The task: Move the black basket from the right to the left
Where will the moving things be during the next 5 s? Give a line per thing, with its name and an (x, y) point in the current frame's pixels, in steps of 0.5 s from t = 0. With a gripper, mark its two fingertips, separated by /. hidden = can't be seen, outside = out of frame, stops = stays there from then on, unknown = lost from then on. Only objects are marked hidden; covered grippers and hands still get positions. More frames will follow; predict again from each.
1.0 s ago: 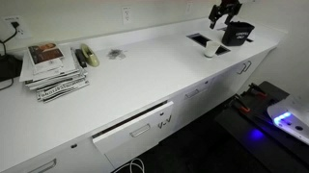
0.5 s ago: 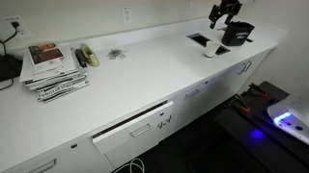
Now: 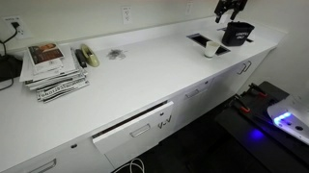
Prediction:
black plastic basket: (237, 34) (237, 34) (237, 34) (237, 34) (237, 34) (237, 34) (237, 34) (237, 34) (237, 34) (237, 34) (246, 28)
gripper: (231, 19)/(217, 22) (248, 10)/(235, 12) (255, 7)/(244, 9) (255, 7)/(244, 9) (253, 10)/(242, 12) (242, 16)/(231, 17) (235, 20)/(226, 21) (233, 27)/(224, 28) (230, 28)/(227, 28) (229, 28)/(228, 28) (237, 23)/(236, 23)

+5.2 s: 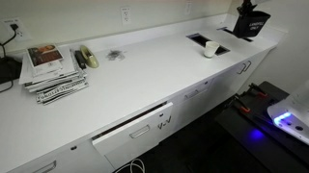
black plastic basket: (251, 24) (255, 12) (243, 5) (225, 4) (211, 11) (196, 26) (180, 43) (172, 55) (169, 59) stops
gripper: (242, 18)/(241, 18) (249, 6)/(248, 7) outside outside (211, 4)/(211, 5) (196, 23)/(196, 23) (180, 43)/(180, 44) (173, 56)/(173, 57) (170, 60)/(171, 62) (170, 52)/(170, 61) (176, 36)/(175, 49)

